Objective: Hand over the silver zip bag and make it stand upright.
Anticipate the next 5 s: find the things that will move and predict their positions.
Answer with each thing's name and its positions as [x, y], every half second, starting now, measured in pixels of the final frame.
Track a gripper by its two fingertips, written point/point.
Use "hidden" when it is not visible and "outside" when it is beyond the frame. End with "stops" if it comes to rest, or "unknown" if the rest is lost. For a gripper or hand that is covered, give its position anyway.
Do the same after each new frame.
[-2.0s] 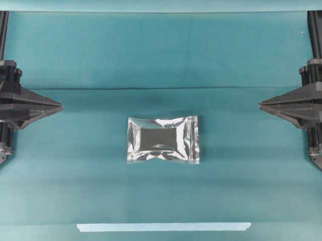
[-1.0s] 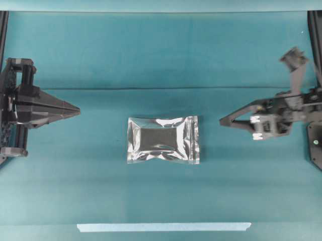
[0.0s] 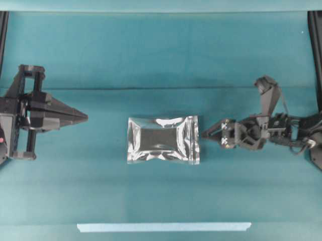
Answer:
silver zip bag: [164, 140] [164, 140] [164, 140] [163, 140] [163, 139] [162, 139] [157, 137] [154, 135] [172, 133] [179, 127] [173, 126]
robot's left gripper: [88, 118]/[88, 118] [89, 118]/[89, 118] [89, 118]/[89, 118] [89, 118]/[89, 118] [89, 118]/[89, 118] [89, 118]/[89, 118] [88, 119]/[88, 119] [87, 121]/[87, 121] [82, 120]/[82, 120] [82, 122]/[82, 122] [90, 120]/[90, 120]
robot's right gripper: [201, 134]/[216, 135] [186, 139]/[203, 140] [178, 139]/[196, 140] [178, 139]/[195, 139] [186, 138]/[188, 139] [185, 138]/[187, 138] [180, 133]/[181, 133] [164, 123]/[165, 121] [177, 121]/[178, 119] [182, 115]/[182, 112] [180, 114]/[179, 111]

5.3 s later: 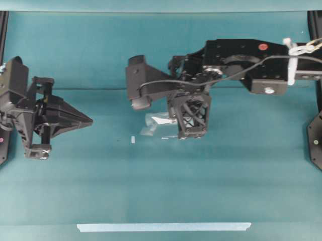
robot's left gripper: [95, 120]/[95, 120] [101, 122]/[101, 122] [105, 109]/[108, 141] [128, 113]/[131, 145] [155, 115]/[158, 146] [167, 119]/[172, 148] [169, 120]/[173, 147] [169, 128]/[170, 138] [167, 129]/[169, 140] [167, 130]/[168, 140] [166, 132]/[167, 141]
robot's right gripper: [172, 114]/[171, 112] [169, 117]/[169, 114] [170, 116]/[169, 113] [169, 121]/[168, 118] [168, 124]/[168, 121] [168, 124]/[168, 121] [168, 125]/[167, 122] [168, 125]/[167, 122] [168, 125]/[167, 123] [174, 139]/[167, 113] [169, 142]/[162, 108]

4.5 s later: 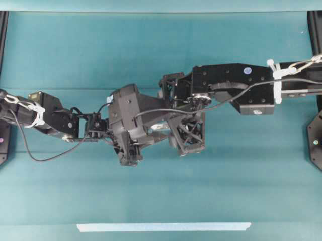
robot's right gripper: [174, 140]/[167, 112] [168, 142]/[161, 108] [176, 138]/[172, 102] [192, 135]/[192, 98] [205, 131]/[205, 92] [222, 131]/[221, 91] [220, 131]/[219, 92] stops

